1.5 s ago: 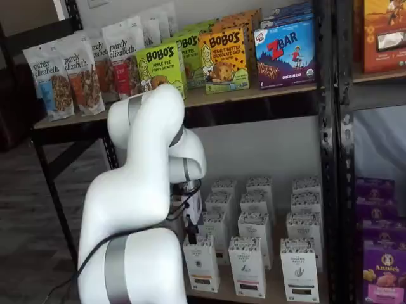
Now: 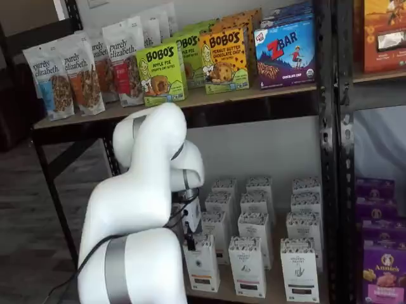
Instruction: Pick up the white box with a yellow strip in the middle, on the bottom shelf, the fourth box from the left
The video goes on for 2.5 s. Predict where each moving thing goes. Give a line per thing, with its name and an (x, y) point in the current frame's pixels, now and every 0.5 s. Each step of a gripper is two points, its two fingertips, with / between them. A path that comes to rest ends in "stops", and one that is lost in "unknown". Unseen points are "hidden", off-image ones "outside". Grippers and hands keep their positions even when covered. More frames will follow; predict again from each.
gripper: (192, 243)/(198, 227) (196, 247)/(202, 230) (197, 250)/(202, 233) (198, 250)/(203, 237) (198, 251)/(202, 238) (199, 251)/(202, 241)

